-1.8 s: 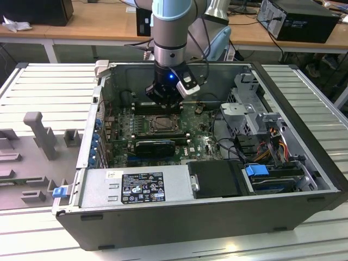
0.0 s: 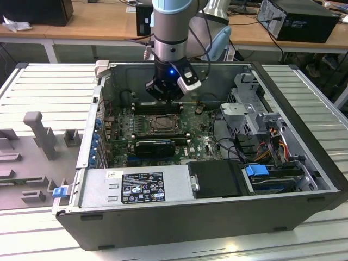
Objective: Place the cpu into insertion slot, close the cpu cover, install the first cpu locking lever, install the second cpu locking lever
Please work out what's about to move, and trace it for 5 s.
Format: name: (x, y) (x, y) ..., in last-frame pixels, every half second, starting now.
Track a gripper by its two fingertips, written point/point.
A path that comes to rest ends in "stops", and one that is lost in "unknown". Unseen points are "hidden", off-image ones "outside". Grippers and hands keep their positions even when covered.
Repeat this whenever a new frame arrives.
gripper: (168, 109)/(168, 109) (168, 110)/(168, 110) (168, 111)/(168, 111) (169, 112)/(168, 112) (169, 106)/(169, 106) (170, 108)/(169, 108) (170, 119)/(169, 119) (163, 127)/(163, 127) (159, 131)/(159, 131) (154, 133)/(154, 133) (152, 134)/(152, 134)

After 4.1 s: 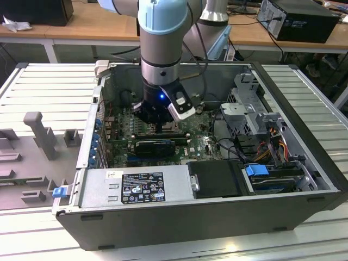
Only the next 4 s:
gripper: (159, 132)/(159, 132) (154, 133)/(153, 133) (151, 134)/(151, 134) (150, 135)/(150, 135) stops

